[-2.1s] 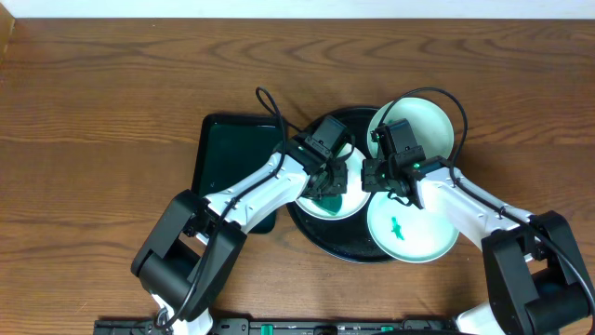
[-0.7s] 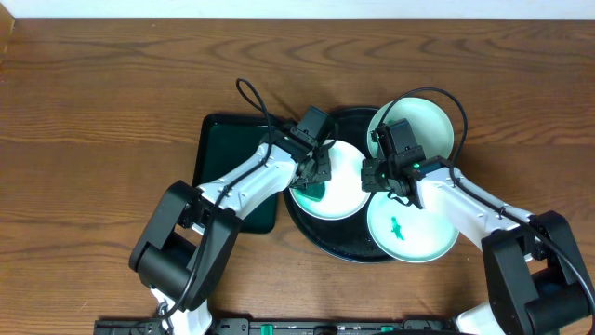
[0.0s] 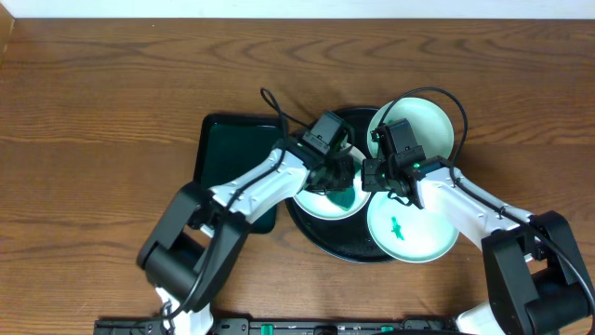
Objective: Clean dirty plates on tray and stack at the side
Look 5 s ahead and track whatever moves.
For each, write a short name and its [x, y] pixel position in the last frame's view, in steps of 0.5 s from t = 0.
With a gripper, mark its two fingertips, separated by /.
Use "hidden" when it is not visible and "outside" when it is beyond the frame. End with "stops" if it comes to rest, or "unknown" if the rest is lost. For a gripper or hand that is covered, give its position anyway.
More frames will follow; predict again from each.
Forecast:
green sponge: [342, 191] [297, 192] [251, 192] [233, 192] [233, 187] stops
white plate: [331, 181] [330, 180] [329, 179] [328, 179] [329, 179] [330, 180] [330, 180] [330, 180] [334, 176] [340, 170] [346, 164]
robot's left gripper: [346, 179]/[347, 179] [283, 154]/[285, 154] [232, 169]/[234, 169] [232, 179]/[237, 178] [223, 171]/[240, 168] [171, 144]/[206, 132] stops
robot's right gripper: [370, 174]/[370, 174] [370, 174]/[370, 174] [370, 174]/[370, 174] [370, 174]/[370, 174] [366, 174]/[372, 174] [366, 174]/[372, 174] [365, 176]/[374, 176] [365, 176]/[373, 176] [368, 175]/[368, 175] [375, 176]/[375, 176] [387, 160]/[387, 160]

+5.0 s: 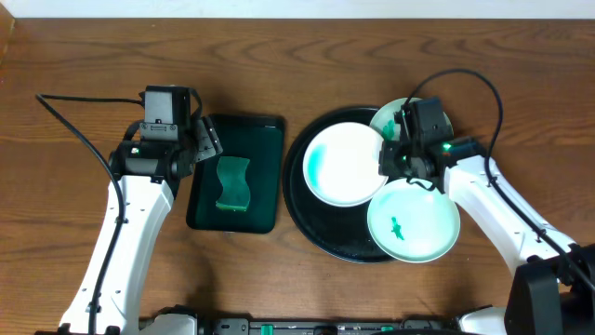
white plate: [346, 164] [317, 153] [289, 141] [273, 140] [256, 129] [243, 111] [239, 99] [232, 100] [232, 97] [234, 92] [237, 99]
robot's right gripper: [387, 160]/[387, 160] [370, 135]/[370, 135] [330, 135]/[330, 135] [315, 133]/[315, 133] [298, 124]/[298, 124] [283, 97]/[283, 97] [268, 90]/[268, 90] [264, 88]/[264, 88] [266, 86]/[266, 86] [269, 81]/[269, 81] [279, 85]/[279, 85]

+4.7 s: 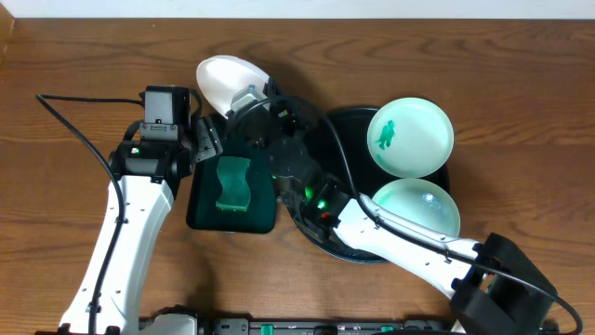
white plate: [234, 90] [239, 105] [244, 119] [265, 115] [286, 110] [322, 109] [402, 118] [482, 127] [524, 142] [500, 162] [490, 166]
robot's right gripper: [272, 82]/[272, 82] [280, 91]/[280, 91] [285, 108]/[285, 108] [286, 108]/[286, 108] [304, 104]/[304, 104] [368, 103]/[368, 103] [478, 110]/[478, 110] [551, 146]/[551, 146] [565, 168]/[565, 168] [530, 195]/[530, 195] [512, 186]/[521, 198]

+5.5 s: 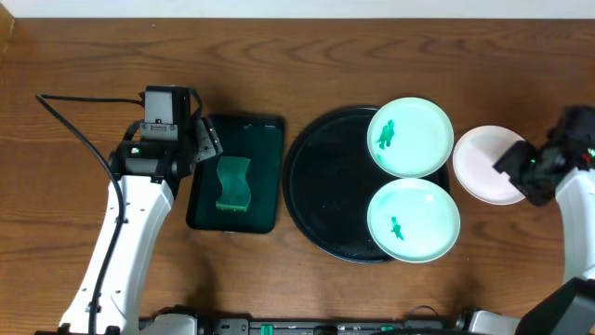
mint plate with green stain: [413, 221] [413, 221] [411, 221] [400, 221] [372, 206] [344, 191] [342, 194] [342, 196] [342, 196] [347, 196] [346, 192]
robot's right gripper: [499, 164]/[521, 185] [443, 200]/[470, 210] [442, 226]/[466, 235] [444, 239]/[444, 239] [408, 216]/[408, 216] [381, 205]/[381, 205] [370, 201]/[387, 210] [380, 174]/[391, 173] [376, 180]/[385, 179] [386, 187]/[386, 187] [398, 183]/[398, 183]

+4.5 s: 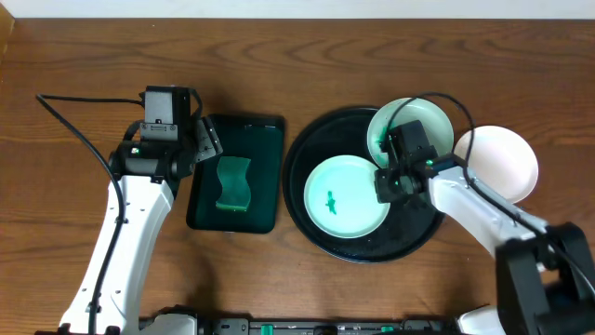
robot's left gripper: [170, 145]/[206, 133] [170, 145]/[206, 133] [170, 145]/[206, 133] [170, 145]/[206, 133] [170, 145]/[206, 133] [171, 146]/[207, 134] [197, 172]/[223, 164] [218, 171]/[239, 166] [222, 173]/[243, 169] [224, 179]/[242, 176] [224, 180]/[241, 177]
robot's right gripper: [386, 187]/[386, 187] [398, 183]/[398, 183] [387, 186]/[387, 186] [376, 186]/[388, 185] [381, 183]/[381, 183] stops

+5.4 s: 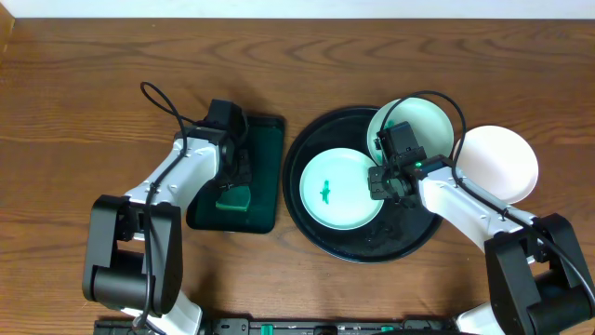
green sponge: [233, 188] [232, 192] [227, 181] [225, 182] [224, 184] [223, 186] [225, 188] [226, 192] [228, 193] [230, 183] [230, 176]
robot's left gripper: [224, 181]/[241, 178] [230, 183]/[232, 183] [225, 167]/[227, 167] [220, 168]/[222, 167] [219, 171]/[222, 170] [219, 170]/[222, 170] [221, 174]/[223, 174] [223, 178]/[225, 177] [229, 186]/[232, 186] [228, 159]/[230, 159] [229, 160]/[231, 160]

